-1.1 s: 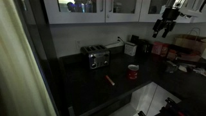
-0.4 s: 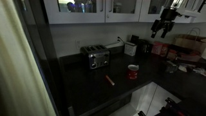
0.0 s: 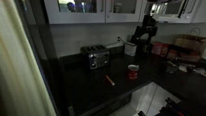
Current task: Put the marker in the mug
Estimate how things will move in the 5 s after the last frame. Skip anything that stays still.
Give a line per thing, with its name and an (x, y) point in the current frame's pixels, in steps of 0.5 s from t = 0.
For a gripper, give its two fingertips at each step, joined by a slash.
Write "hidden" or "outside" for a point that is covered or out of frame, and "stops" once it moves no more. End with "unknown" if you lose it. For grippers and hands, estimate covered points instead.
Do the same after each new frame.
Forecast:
orange marker: (110, 80) (110, 80) (110, 80) (110, 80) (110, 80) (110, 80) (110, 77) (110, 72) (110, 67) (115, 64) (122, 61)
gripper: (147, 42)/(137, 43) (125, 55)/(116, 57) (115, 63)/(107, 65) (111, 70)/(103, 72) (111, 75)/(103, 77) (110, 77)/(104, 79) (108, 76)/(106, 77) (107, 72)/(105, 72) (106, 62)/(105, 62) (115, 59)/(113, 59) (122, 57)/(120, 57)

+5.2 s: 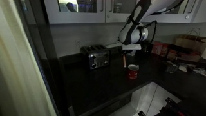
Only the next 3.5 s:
orange marker: (124, 61) (127, 59) (129, 58) (132, 59) (134, 59) (134, 62) (133, 65) (133, 69)
gripper: (124, 56)/(123, 56) (127, 52)/(125, 53) (130, 52)/(128, 53) (133, 53)/(131, 53) (134, 53)/(132, 53) (135, 56)/(133, 57) (134, 59)/(131, 59) (134, 56)/(125, 56)

